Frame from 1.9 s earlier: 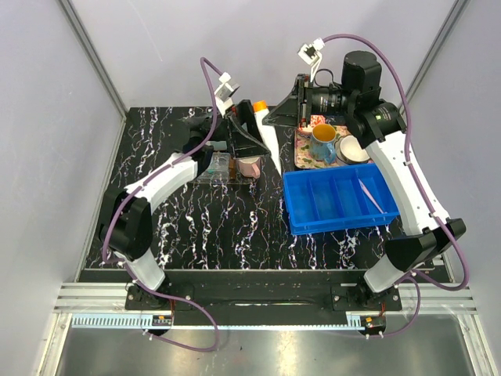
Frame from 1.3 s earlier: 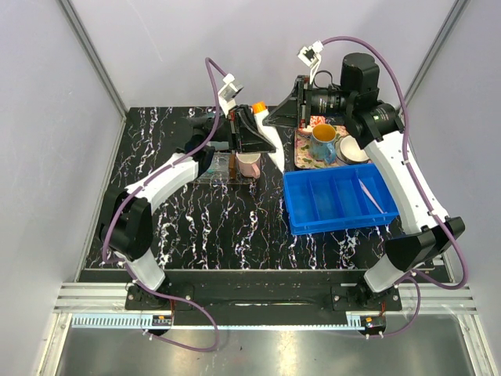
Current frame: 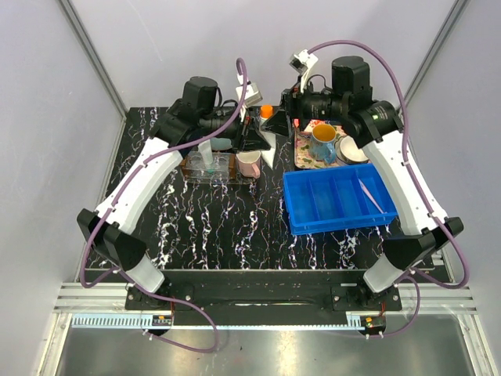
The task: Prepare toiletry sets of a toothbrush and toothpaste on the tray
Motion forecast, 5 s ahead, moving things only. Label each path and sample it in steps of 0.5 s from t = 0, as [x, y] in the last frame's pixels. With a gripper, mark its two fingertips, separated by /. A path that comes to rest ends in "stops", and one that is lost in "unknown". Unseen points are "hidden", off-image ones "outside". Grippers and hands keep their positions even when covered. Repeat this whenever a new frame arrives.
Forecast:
white toothpaste tube with orange cap: [267, 136] [270, 136] [274, 115] [270, 113] [268, 113] [262, 116] [255, 125] [251, 134] [250, 132] [250, 129] [251, 136]
robot's left gripper: [270, 144]/[271, 145] [267, 139]/[273, 154] [265, 127]/[271, 145] [275, 130]/[275, 142] [276, 136]/[276, 137] [266, 134]/[266, 135] [242, 138]/[243, 140] [238, 148]/[239, 150] [240, 147]/[241, 149] [239, 145]/[240, 147] [239, 151]/[240, 153]
robot's right gripper: [262, 126]/[273, 115] [266, 122]/[266, 122] [271, 100]/[271, 100] [267, 96]/[267, 96] [266, 97]/[266, 97] [276, 100]/[287, 88] [284, 127]/[295, 105] [269, 145]/[273, 122] [265, 156]/[265, 139] [283, 153]/[280, 138] [274, 135]/[270, 125]

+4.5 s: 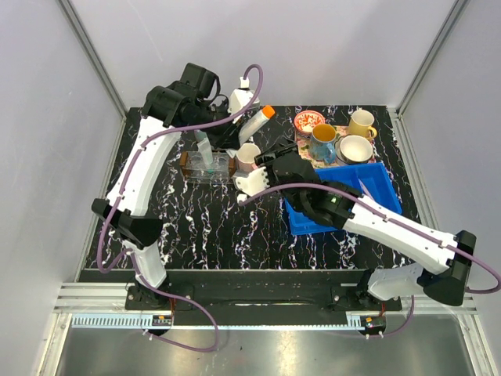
white toothpaste tube with orange cap: [250, 129] [251, 136] [252, 139] [247, 144] [247, 151] [246, 151] [251, 138] [263, 117] [260, 127] [257, 126] [256, 126]
robot's left gripper: [239, 145]/[240, 147] [239, 151]/[240, 153] [240, 153]/[241, 155] [238, 160]/[238, 162] [237, 166]/[237, 169] [231, 140]/[235, 159] [200, 110]/[211, 129] [199, 101]/[212, 113] [211, 115]/[219, 129] [231, 115]/[237, 134] [232, 115]/[240, 134]
robot's right gripper: [282, 152]/[280, 137] [273, 134]/[270, 123] [270, 131]/[266, 122] [263, 136]/[258, 127] [257, 136]/[254, 132] [259, 139]/[256, 133] [266, 123]/[268, 114] [269, 133]/[274, 126] [261, 142]/[265, 136] [253, 145]/[255, 140] [252, 146]/[254, 142]

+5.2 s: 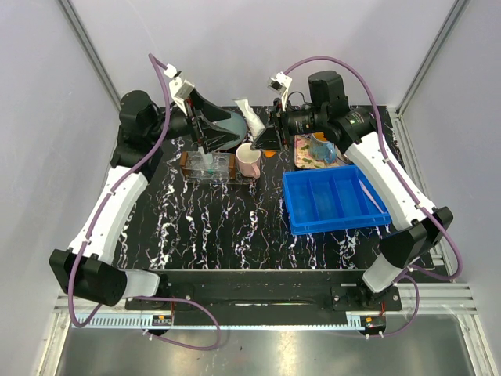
white toothpaste tube with orange cap: [256, 126] [255, 126] [254, 127] [253, 129] [252, 133] [250, 135] [249, 136] [248, 138] stops
robot's left gripper: [231, 115]/[239, 134] [232, 117]/[239, 136] [235, 113]/[240, 133] [244, 115]/[248, 134] [245, 110]/[248, 128] [247, 114]/[248, 121] [248, 117]/[249, 122] [247, 113]/[251, 128] [247, 117]/[245, 137] [246, 123]/[246, 130] [247, 124]/[247, 128]
robot's right gripper: [252, 146]/[254, 142] [252, 146]/[254, 142] [250, 149]/[251, 145] [248, 151]/[250, 146] [247, 155]/[248, 151] [245, 158]/[247, 154] [246, 158]/[247, 154] [246, 160]/[247, 156] [245, 169]/[244, 166] stops

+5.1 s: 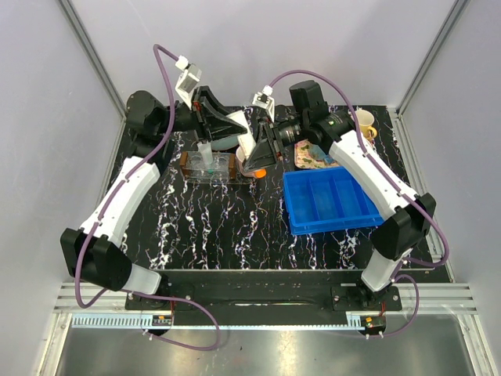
white toothpaste tube with orange cap: [247, 142] [238, 141] [215, 133] [187, 130] [178, 133] [184, 136] [190, 142] [192, 145] [192, 147] stops
robot's left gripper: [248, 124]/[248, 128] [245, 126]/[246, 129] [211, 115]/[214, 117] [177, 117]/[181, 119] [172, 118]/[176, 119] [177, 122]/[181, 123] [185, 125]/[188, 127] [189, 129]/[192, 131] [189, 130]/[192, 132] [190, 134]/[193, 136] [191, 136]/[193, 138]
robot's right gripper: [244, 170]/[243, 166] [248, 166]/[253, 152] [263, 152]/[275, 137] [277, 163]/[288, 151] [279, 164]/[288, 153] stops

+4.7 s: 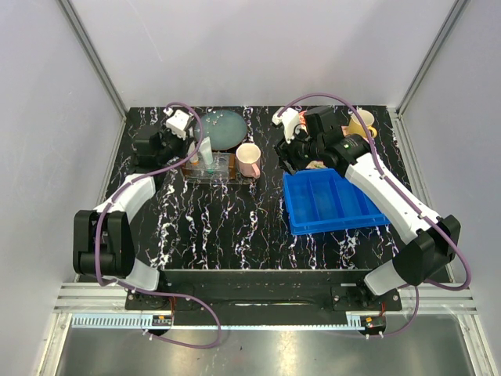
robot's left gripper: [191, 136]/[193, 137] [191, 137]/[194, 138] [192, 137]/[195, 138] [193, 139]/[195, 140] [193, 141]/[196, 143] [193, 142]/[196, 144] [194, 144]/[196, 145] [190, 142]/[200, 148] [188, 142]/[201, 150] [182, 139]/[195, 147] [186, 134]/[200, 144]

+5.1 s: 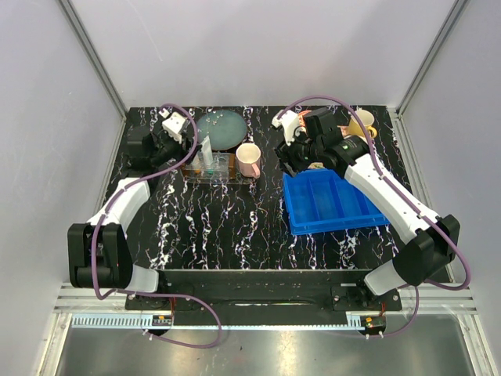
robot's right gripper: [281, 168]/[290, 157] [299, 159]/[310, 149] [344, 162]/[358, 156] [369, 189]/[383, 186] [370, 201]/[383, 199] [371, 205]/[382, 203] [369, 206]/[379, 204] [368, 207]/[375, 206] [371, 205]/[371, 205] [375, 194]/[375, 194] [370, 195]/[377, 194]

